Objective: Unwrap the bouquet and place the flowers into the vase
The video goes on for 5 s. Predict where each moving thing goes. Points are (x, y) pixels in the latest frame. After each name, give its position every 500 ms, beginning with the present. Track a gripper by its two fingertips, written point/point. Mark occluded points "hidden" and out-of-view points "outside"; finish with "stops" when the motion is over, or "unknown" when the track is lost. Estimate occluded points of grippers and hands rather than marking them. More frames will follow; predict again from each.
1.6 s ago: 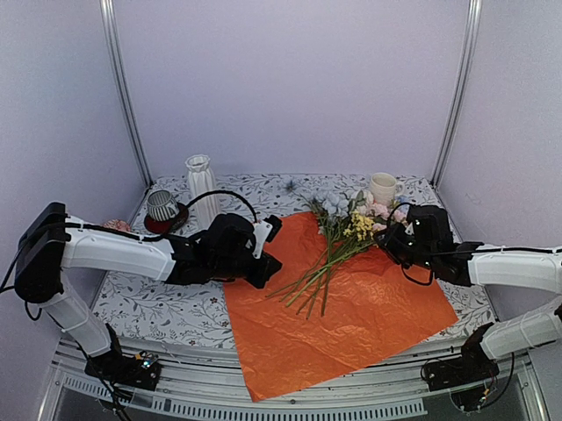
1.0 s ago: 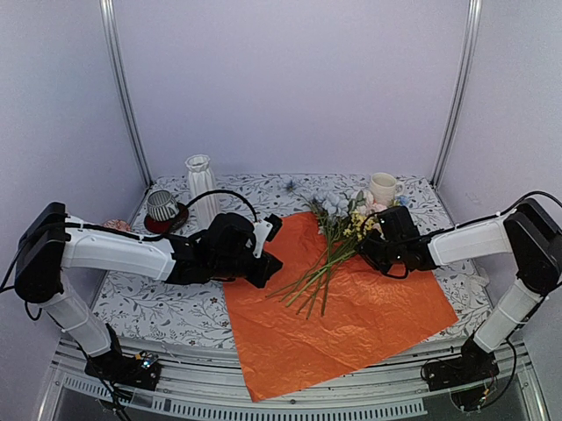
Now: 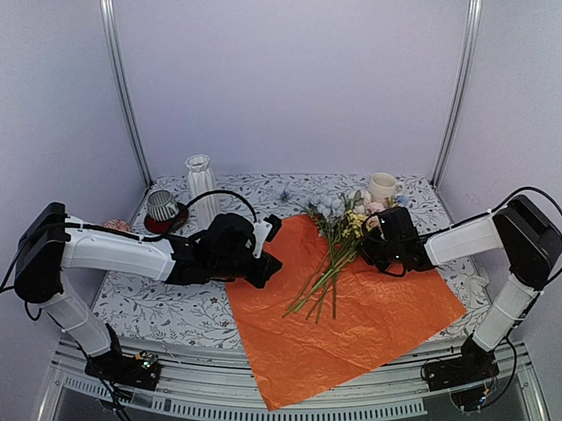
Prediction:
pink peony stem: (357, 247) (376, 232) (395, 218) (397, 201) (389, 195) (385, 195) (368, 194) (291, 134) (215, 73) (188, 65) (187, 85)
robot's left gripper: (277, 263)/(281, 266) (277, 264)/(281, 266) (278, 260)/(285, 264) (299, 255)/(309, 267) (345, 259)/(353, 271) (364, 260)/(367, 265) (355, 264)/(356, 265) (263, 172)/(264, 172) (193, 81)/(194, 81) (195, 92)/(195, 92) (193, 104)/(194, 104)
robot's right gripper: (358, 248)/(358, 249) (370, 242)/(370, 243) (392, 228)/(392, 228) (388, 217)/(388, 216) (375, 219)/(375, 219) (372, 220)/(372, 220) (375, 222)/(376, 215) (384, 218)/(402, 210) (370, 240)/(397, 227) (375, 236)/(402, 222) (373, 238)/(400, 223)

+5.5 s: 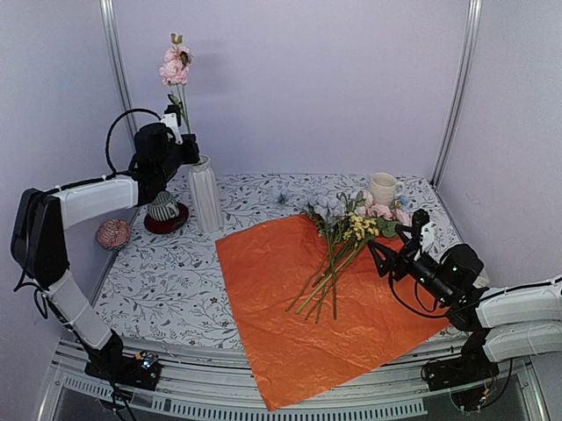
pink peony stem: (184, 118) (192, 130) (207, 138) stops
light blue flower stem: (326, 236) (326, 236) (326, 236) (326, 236) (326, 236) (326, 236) (326, 236) (326, 236) (325, 227) (323, 209) (324, 179)
robot's left gripper: (192, 138)/(193, 138) (194, 146)/(200, 146) (192, 151)/(204, 149) (184, 153)/(205, 149) (182, 189)/(200, 184) (208, 235)/(220, 235) (212, 228)/(223, 231) (211, 227)/(222, 230) (211, 225)/(222, 229) (216, 221)/(226, 225) (252, 232)/(259, 238)
robot's right gripper: (369, 242)/(395, 227) (367, 243)/(393, 228) (365, 243)/(391, 227) (365, 243)/(390, 227) (359, 232)/(383, 223) (341, 248)/(354, 250) (325, 269)/(335, 270) (328, 273)/(336, 273) (329, 272)/(331, 272) (333, 246)/(335, 246) (341, 241)/(342, 241)

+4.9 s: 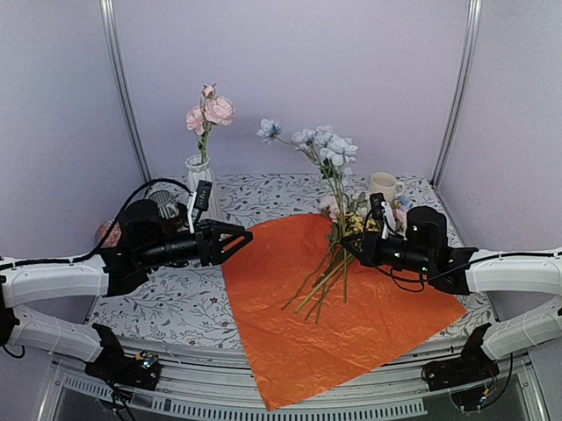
light blue flower stem: (325, 182) (319, 153) (296, 153) (279, 158) (265, 162) (261, 163) (260, 162) (260, 161) (260, 162) (248, 164) (168, 137)
robot's left gripper: (244, 230)/(252, 236) (292, 226)/(300, 232) (309, 222)/(314, 228) (308, 222)/(316, 231) (303, 224)/(309, 232) (302, 224)/(307, 233) (302, 225)/(305, 231) (297, 225)/(299, 228) (298, 225)/(298, 227) (288, 226)/(288, 226) (208, 186)/(209, 187)
robot's right gripper: (341, 241)/(343, 241) (335, 240)/(336, 239) (323, 251)/(324, 249) (312, 264)/(313, 262) (302, 267)/(303, 265) (300, 267)/(301, 265) (299, 267)/(299, 265) (298, 266)/(299, 264) (297, 267)/(298, 265) (314, 274)/(328, 249) (360, 234)/(386, 217)

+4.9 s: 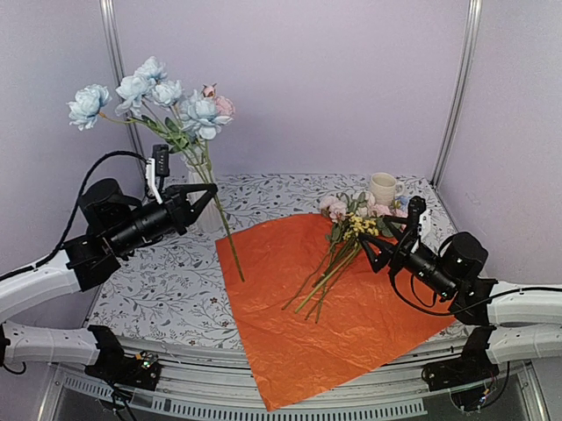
light blue flower stem: (171, 137) (143, 137) (122, 96) (111, 62) (137, 75) (162, 102) (184, 123) (189, 132) (184, 126) (188, 129) (187, 131)
robot's left gripper: (215, 187)/(216, 187) (169, 178)/(170, 177) (144, 131)/(145, 131) (143, 91)/(144, 91) (163, 102)/(163, 102) (181, 132)/(181, 132) (189, 145)/(194, 145) (190, 146)/(197, 146) (192, 136)/(198, 135) (193, 130)/(200, 128) (184, 149)/(198, 146)
robot's right gripper: (359, 235)/(383, 219) (361, 245)/(391, 230) (361, 242)/(391, 225) (357, 247)/(385, 228) (354, 249)/(382, 229) (353, 248)/(380, 228) (351, 249)/(378, 229) stops

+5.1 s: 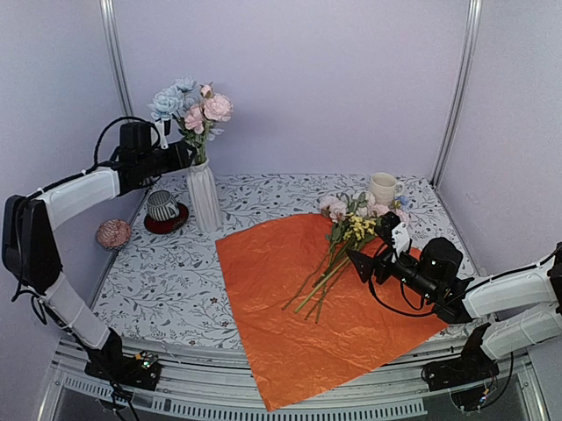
leafy pink rose stem: (363, 246) (363, 246) (363, 246) (363, 246) (363, 246) (363, 246) (363, 246) (363, 246) (362, 246) (368, 235) (376, 208)
robot's left gripper: (181, 155)/(196, 151) (161, 181)/(180, 176) (159, 232)/(184, 222) (172, 244)/(196, 230) (171, 231)/(192, 219) (167, 236)/(187, 226) (166, 233)/(185, 226) (168, 235)/(187, 227) (169, 237)/(189, 230) (169, 237)/(189, 230) (181, 239)/(197, 233)
robot's right gripper: (347, 250)/(374, 228) (346, 250)/(373, 229) (361, 226)/(385, 225) (355, 243)/(373, 246) (342, 248)/(353, 253) (340, 259)/(350, 264) (337, 260)/(347, 266) (337, 264)/(346, 270) (338, 270)/(343, 274) (348, 264)/(349, 265) (360, 241)/(360, 242)

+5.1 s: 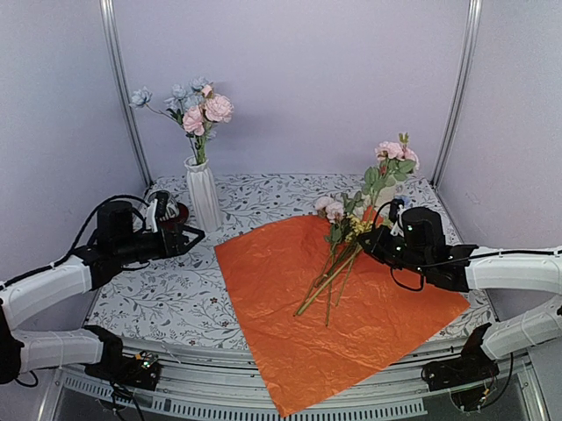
leafy pink rose stem: (378, 198) (331, 184) (283, 170) (264, 170) (253, 171) (231, 157) (190, 154) (173, 148) (153, 117) (132, 85) (129, 57)
robot's left gripper: (189, 239)/(204, 235) (231, 236)/(240, 241) (260, 226)/(266, 235) (265, 226)/(269, 233) (268, 228)/(268, 228) (238, 210)/(239, 211) (200, 200)/(201, 200) (184, 194)/(185, 194) (161, 168)/(162, 168) (148, 126)/(149, 126) (152, 87)/(153, 87)
robot's right gripper: (359, 237)/(360, 238) (322, 245)/(322, 245) (278, 260)/(279, 260) (269, 264)/(269, 263) (265, 266)/(269, 260) (305, 240)/(314, 235) (339, 215)/(352, 211) (350, 232)/(364, 228) stops

